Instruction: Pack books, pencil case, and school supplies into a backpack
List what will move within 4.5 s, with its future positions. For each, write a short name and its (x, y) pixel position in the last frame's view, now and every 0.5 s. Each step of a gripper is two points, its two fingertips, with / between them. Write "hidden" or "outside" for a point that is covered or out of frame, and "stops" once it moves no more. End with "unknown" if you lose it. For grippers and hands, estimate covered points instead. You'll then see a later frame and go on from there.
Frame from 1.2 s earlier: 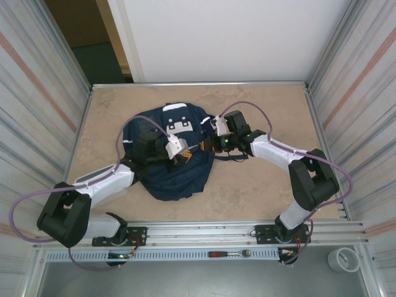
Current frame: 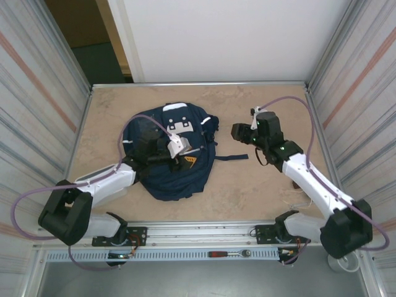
left gripper: (192, 167)/(176, 162) (186, 152)/(165, 147) (153, 141)/(127, 141) (139, 142)/(108, 144) (144, 141)/(111, 141) stops
right gripper: (238, 136)/(255, 135) (255, 136)/(279, 139) (268, 139)/(299, 145) (269, 149)/(302, 155) (264, 145)/(297, 150) (263, 141)/(296, 145) stops

